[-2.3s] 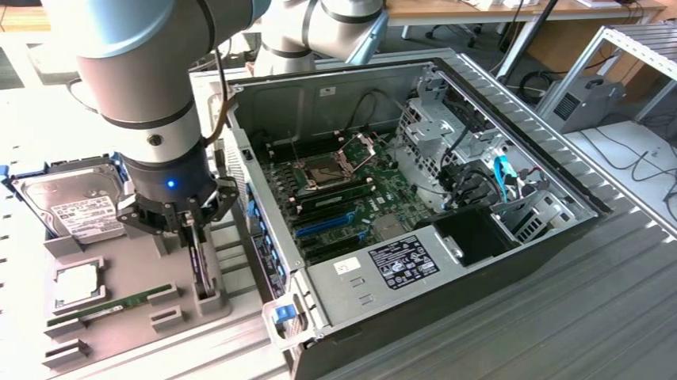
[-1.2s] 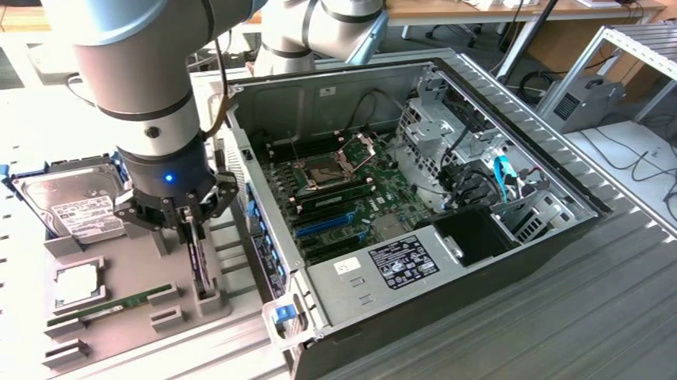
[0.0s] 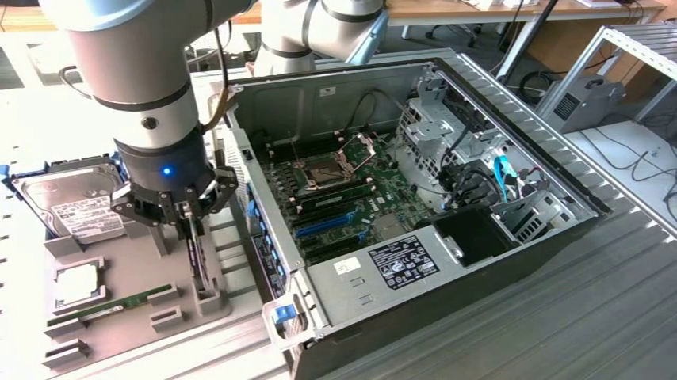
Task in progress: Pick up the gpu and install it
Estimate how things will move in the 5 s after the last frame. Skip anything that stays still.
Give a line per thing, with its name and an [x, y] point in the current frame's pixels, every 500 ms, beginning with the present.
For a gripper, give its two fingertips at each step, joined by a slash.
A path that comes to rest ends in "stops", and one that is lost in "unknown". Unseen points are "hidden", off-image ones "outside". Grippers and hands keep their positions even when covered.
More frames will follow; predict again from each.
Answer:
black graphics card: [197, 250] [196, 249] [196, 247] [195, 245] [195, 244] [194, 242] [193, 240] [193, 237] [192, 235] [191, 232] [191, 229]
gripper: [202, 231]/[189, 235] [202, 230]/[189, 233] [201, 228]/[188, 231] [201, 226]/[187, 230] [200, 225]/[187, 228] [200, 222]/[186, 226] [199, 220]/[185, 224] [199, 219]/[185, 222] [198, 216]/[184, 219] [197, 213]/[183, 217] [197, 210]/[182, 214]

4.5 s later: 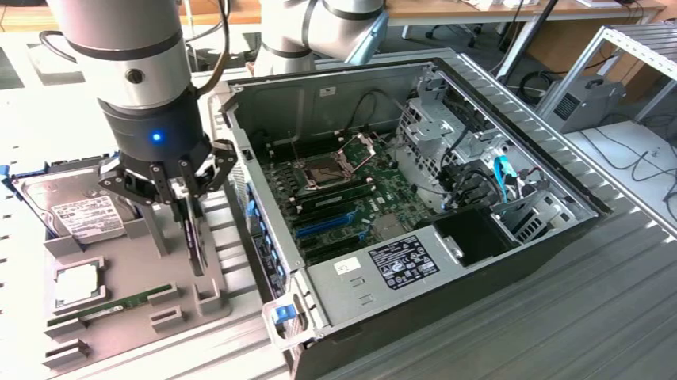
black graphics card: [191, 232] [191, 229] [190, 226] [190, 223] [189, 219] [187, 216] [185, 207] [184, 200] [182, 196] [181, 191] [180, 187]
gripper: [197, 213]/[183, 217] [197, 210]/[182, 214] [196, 207]/[181, 211] [195, 204]/[180, 207] [194, 201]/[179, 204] [193, 197]/[178, 200] [191, 188]/[175, 192] [189, 182]/[173, 186] [188, 178]/[172, 182] [187, 173]/[170, 177] [186, 169]/[169, 173]

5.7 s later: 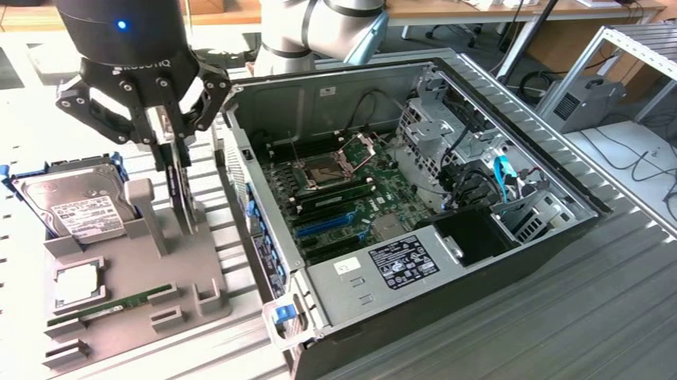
black graphics card: [178, 179] [177, 176] [176, 172] [174, 168] [173, 164] [172, 160] [171, 156] [169, 153] [168, 149] [167, 145] [166, 141]
gripper: [184, 163]/[167, 166] [183, 159]/[166, 162] [182, 155]/[165, 158] [181, 151]/[163, 154] [180, 148]/[162, 151] [179, 144]/[161, 147] [179, 141]/[160, 144] [178, 138]/[159, 141] [177, 133]/[158, 137] [175, 129]/[156, 133] [174, 124]/[155, 128]

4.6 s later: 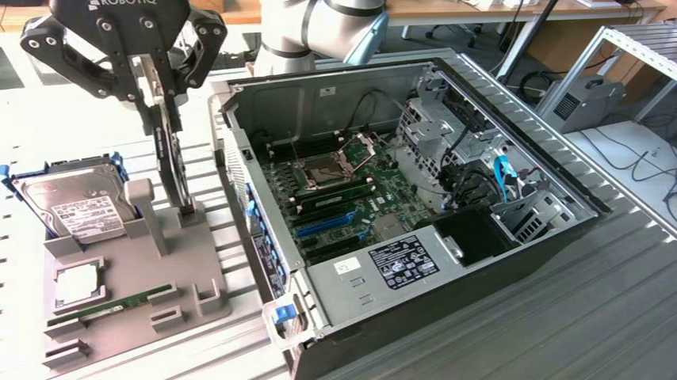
black graphics card: [167, 145] [166, 140] [165, 136] [164, 131] [163, 128] [163, 127] [164, 127] [172, 126] [184, 125] [194, 125] [199, 126]
gripper: [175, 128]/[156, 132] [174, 123]/[155, 127] [173, 119]/[153, 122] [172, 116]/[152, 119] [171, 112]/[151, 115] [171, 111]/[151, 114] [172, 111]/[152, 114] [183, 110]/[163, 113] [193, 109]/[174, 113] [199, 110]/[180, 113] [205, 111]/[187, 114]

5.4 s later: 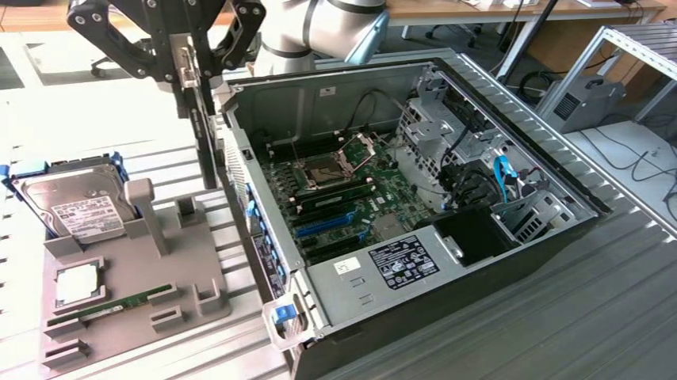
black graphics card: [203, 127] [207, 127] [213, 128] [219, 129] [227, 128] [236, 127] [251, 126] [262, 125] [273, 123] [282, 123] [292, 123]
gripper: [208, 113]/[189, 116] [211, 114]/[192, 116] [216, 114]/[197, 117] [222, 114]/[204, 117] [231, 114]/[213, 117] [240, 114]/[223, 117] [255, 113]/[238, 116] [265, 113]/[249, 115] [274, 112]/[258, 115] [285, 111]/[270, 114] [294, 110]/[278, 113]

